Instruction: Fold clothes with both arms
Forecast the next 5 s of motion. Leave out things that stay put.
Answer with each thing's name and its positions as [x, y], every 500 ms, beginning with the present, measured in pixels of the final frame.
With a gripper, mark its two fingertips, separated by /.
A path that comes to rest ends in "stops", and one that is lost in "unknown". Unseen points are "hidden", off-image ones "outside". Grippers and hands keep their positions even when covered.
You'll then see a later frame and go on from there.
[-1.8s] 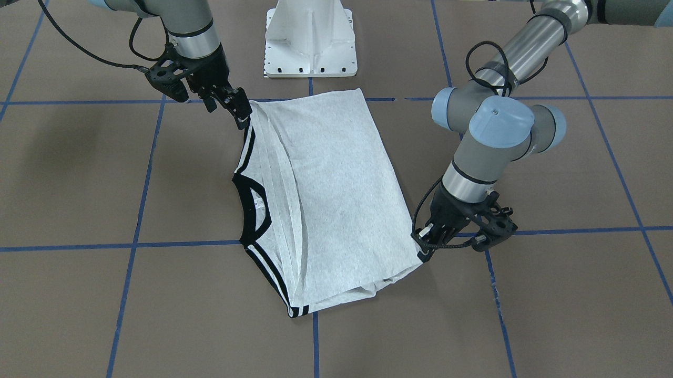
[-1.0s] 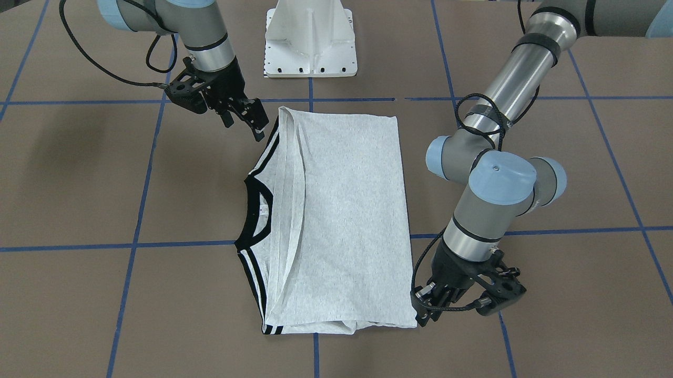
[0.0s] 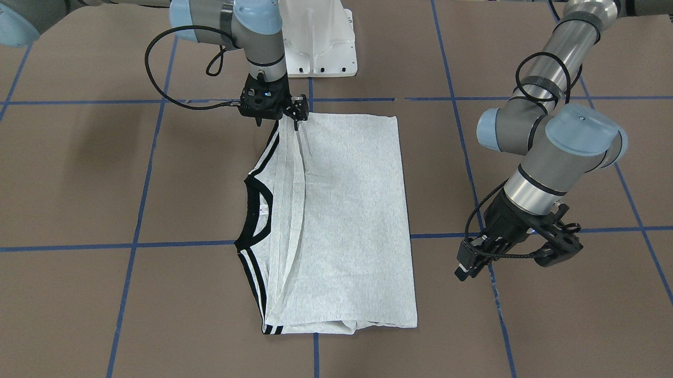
robot's left gripper: [469, 275]/[459, 278] [470, 274]/[459, 277] [470, 270]/[460, 273] [471, 268]/[461, 271] [474, 266]/[463, 269] [476, 263]/[465, 266] [477, 261]/[467, 264] [479, 259]/[469, 262] [481, 255]/[471, 257] [480, 253]/[470, 255] [414, 189]/[404, 192]
robot's right gripper: [295, 129]/[261, 125] [297, 128]/[262, 127] [273, 133]/[238, 133] [282, 126]/[247, 121] [305, 131]/[279, 118] [308, 127]/[285, 113] [306, 129]/[283, 115] [302, 130]/[282, 117] [294, 127]/[290, 123] [287, 124]/[285, 122] [273, 115]/[271, 113]

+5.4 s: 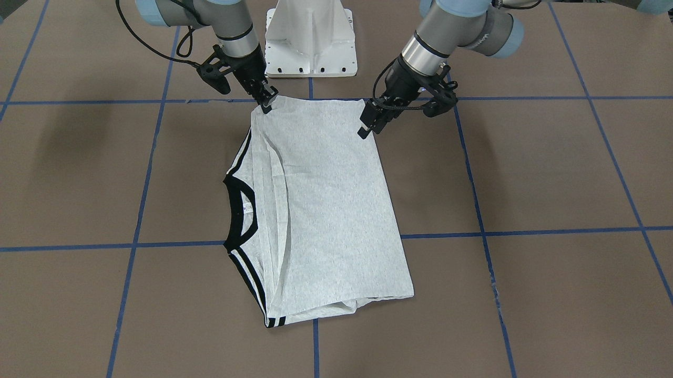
grey T-shirt with black trim: [318, 212] [318, 211] [318, 210] [318, 210] [318, 210] [318, 208] [315, 198] [311, 185] [311, 189] [313, 208] [313, 221]
robot's left gripper: [374, 134]/[361, 138] [369, 114]/[359, 122] [367, 105]/[358, 114] [367, 101]/[358, 110] [364, 103]/[359, 107] [360, 103]/[360, 103] [359, 88]/[359, 88] [357, 65]/[356, 66] [369, 84]/[369, 84] [385, 137]/[385, 137] [391, 178]/[391, 178]
robot's right gripper: [267, 112]/[265, 111] [268, 111]/[266, 110] [269, 110]/[267, 109] [269, 110]/[267, 108] [270, 109]/[268, 108] [270, 109]/[268, 107] [271, 102]/[269, 100] [264, 81]/[262, 80] [263, 104]/[261, 103] [264, 154]/[262, 153] [270, 188]/[268, 186]

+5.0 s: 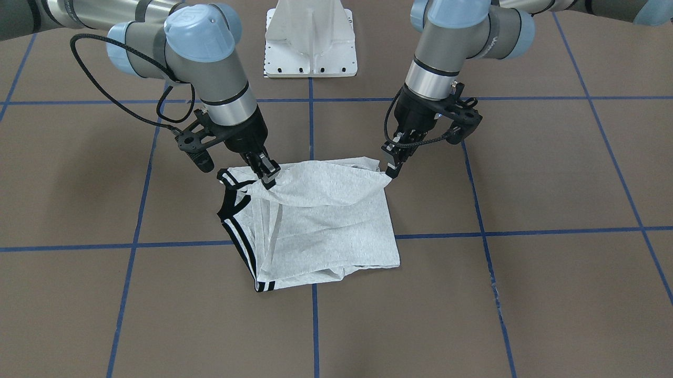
robot's left gripper: [391, 177]/[391, 177] [409, 216]/[408, 217] [441, 247]/[431, 253] [493, 247]/[478, 249] [642, 240]/[621, 237] outside outside outside outside outside outside
robot's right gripper: [270, 187]/[268, 185] [274, 232]/[266, 225] [241, 276]/[208, 256] [148, 290]/[109, 275] [18, 257]/outside outside outside outside stops

